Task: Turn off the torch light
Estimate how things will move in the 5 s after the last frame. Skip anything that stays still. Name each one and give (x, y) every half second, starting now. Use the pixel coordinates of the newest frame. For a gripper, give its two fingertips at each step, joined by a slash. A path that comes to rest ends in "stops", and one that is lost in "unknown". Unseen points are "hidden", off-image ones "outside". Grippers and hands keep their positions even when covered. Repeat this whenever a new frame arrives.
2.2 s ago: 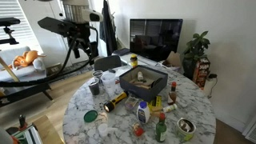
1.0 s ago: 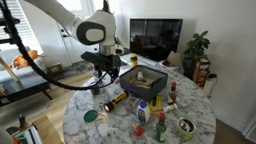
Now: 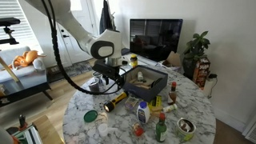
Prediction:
gripper: (119, 90)/(108, 85) (117, 96)/(110, 93) (113, 98)/(111, 98) (113, 98)/(113, 98) stops

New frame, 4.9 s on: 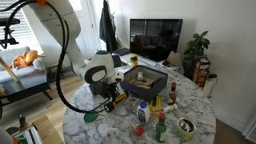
gripper: (114, 100)/(114, 100) (116, 99)/(116, 99) (116, 101)/(116, 101) (116, 101)/(116, 101) (117, 101)/(117, 101) (119, 103)/(119, 103) (120, 101)/(120, 101) (119, 99)/(119, 99) (115, 100)/(115, 100) stops

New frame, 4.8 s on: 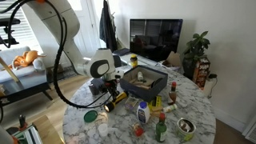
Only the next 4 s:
gripper: (115, 100)/(115, 100) (115, 101)/(115, 100) (115, 101)/(115, 101) (115, 101)/(115, 101) (117, 100)/(117, 100) (114, 95)/(108, 91) (109, 87)/(99, 82) (104, 80)/(93, 76) (101, 75)/(89, 71)

